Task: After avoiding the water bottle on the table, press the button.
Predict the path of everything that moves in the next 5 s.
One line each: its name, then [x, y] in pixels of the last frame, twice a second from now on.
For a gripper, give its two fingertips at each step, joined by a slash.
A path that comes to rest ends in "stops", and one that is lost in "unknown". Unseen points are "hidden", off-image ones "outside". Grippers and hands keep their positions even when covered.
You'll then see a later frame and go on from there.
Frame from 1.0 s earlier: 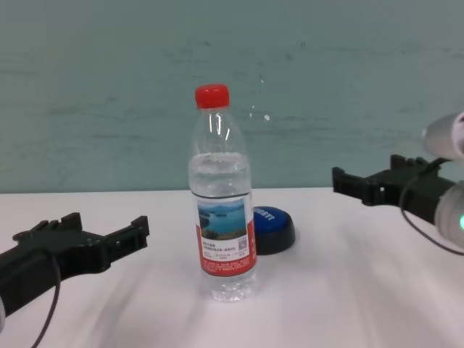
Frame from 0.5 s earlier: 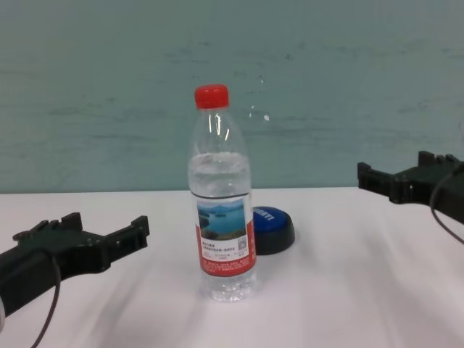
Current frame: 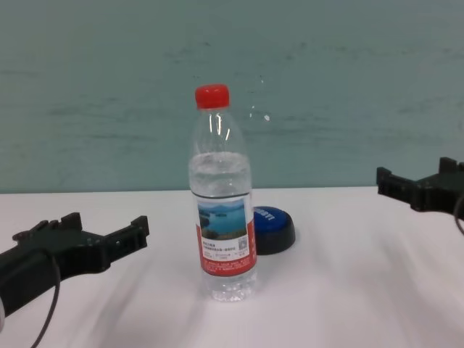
robot's right gripper: [375, 169]/[433, 162] [393, 173]/[452, 166] [406, 177]/outside [404, 180]/outside [397, 181]/[461, 177] [390, 186]/[454, 182] [385, 194]/[449, 189] [383, 197]/[446, 193] stops

